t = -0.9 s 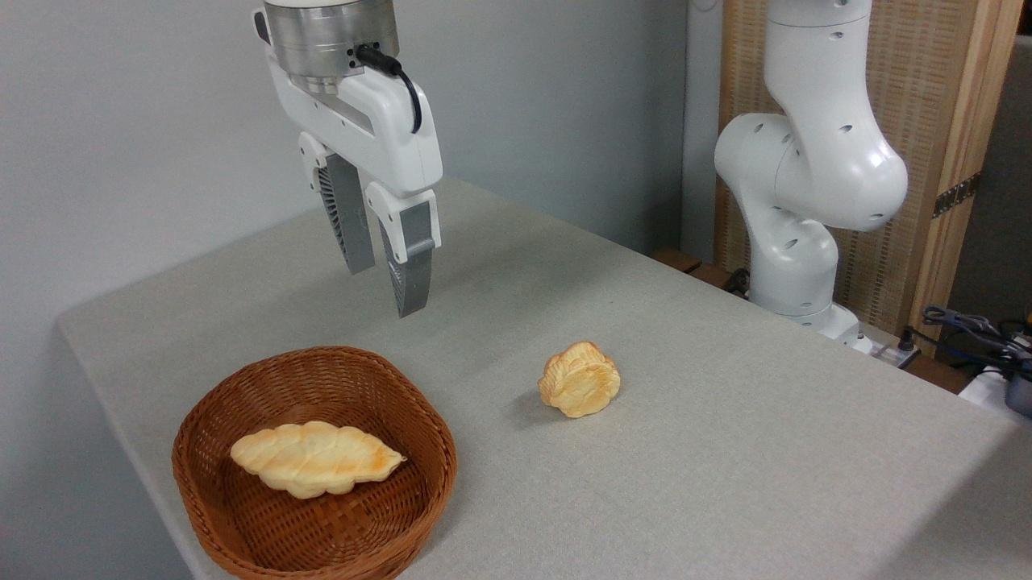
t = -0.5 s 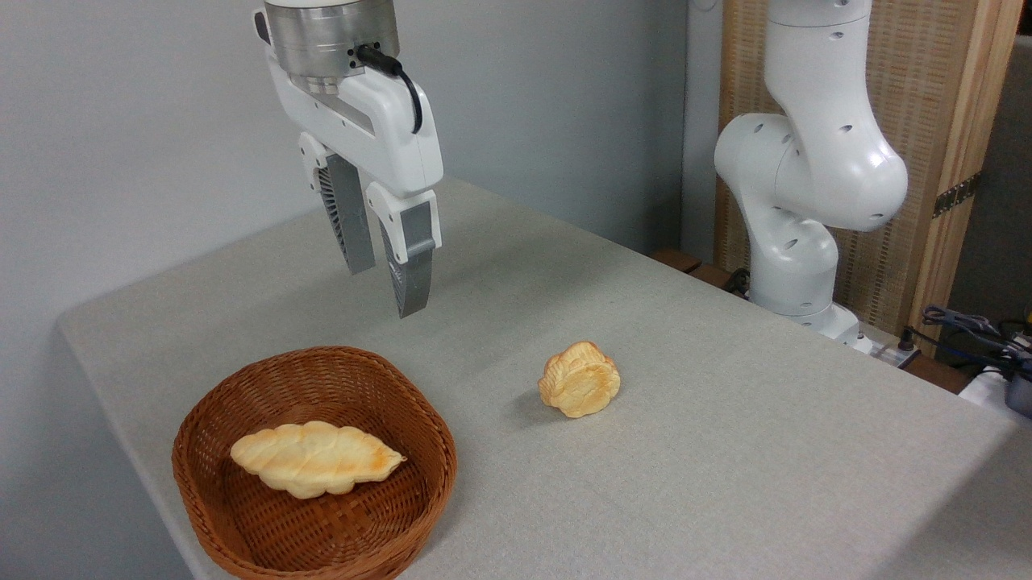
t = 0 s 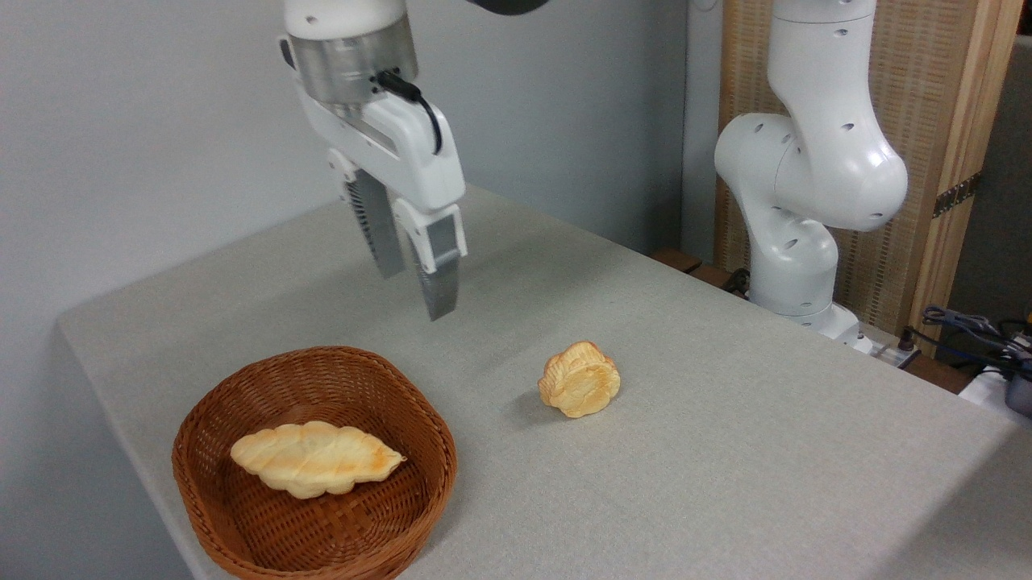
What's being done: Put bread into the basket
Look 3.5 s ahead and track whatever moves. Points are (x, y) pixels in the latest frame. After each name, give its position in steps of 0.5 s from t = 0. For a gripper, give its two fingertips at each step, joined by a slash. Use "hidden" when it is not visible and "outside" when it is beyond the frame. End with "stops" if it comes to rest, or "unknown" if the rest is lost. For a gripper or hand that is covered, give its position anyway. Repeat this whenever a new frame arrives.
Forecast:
round golden bread roll: (579, 379) (579, 379) (579, 379) (580, 380) (540, 373) (397, 345) (357, 373) (334, 390)
white gripper with gray fingers: (442, 316)/(392, 274) (552, 338)/(518, 301) (587, 400)/(553, 359) (587, 406)/(561, 374) (543, 392)/(523, 366) (403, 362)/(374, 331) (356, 378)/(318, 336) (327, 387)/(284, 338)

